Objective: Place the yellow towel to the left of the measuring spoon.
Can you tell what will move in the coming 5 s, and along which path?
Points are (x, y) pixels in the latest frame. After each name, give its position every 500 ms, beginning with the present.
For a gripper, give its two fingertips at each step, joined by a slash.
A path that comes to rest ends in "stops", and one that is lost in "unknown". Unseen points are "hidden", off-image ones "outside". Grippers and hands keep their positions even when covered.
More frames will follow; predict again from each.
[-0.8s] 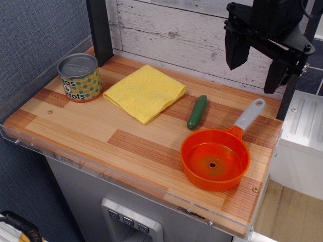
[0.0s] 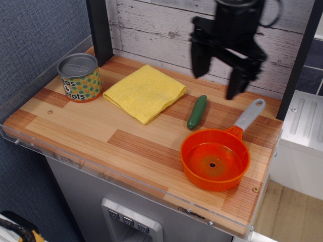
yellow towel: (145, 93) (145, 93) (145, 93) (145, 93) (142, 99) (135, 115) (124, 130) (122, 137) stops
black robot gripper: (198, 77)/(230, 99) (147, 64)/(174, 82) (132, 65)/(143, 74) (136, 85)/(143, 90) (136, 103)/(140, 106) (128, 119)/(132, 121) (115, 129)/(119, 131) (117, 132)/(121, 134) (124, 130)/(129, 133) (122, 120)/(127, 122) (114, 102)/(127, 109)

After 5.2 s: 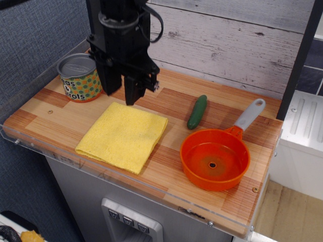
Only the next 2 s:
black robot gripper: (110, 94)/(130, 105) (115, 68)/(147, 84) (113, 40)/(146, 54) (114, 36)/(146, 48) (109, 29)/(139, 40)

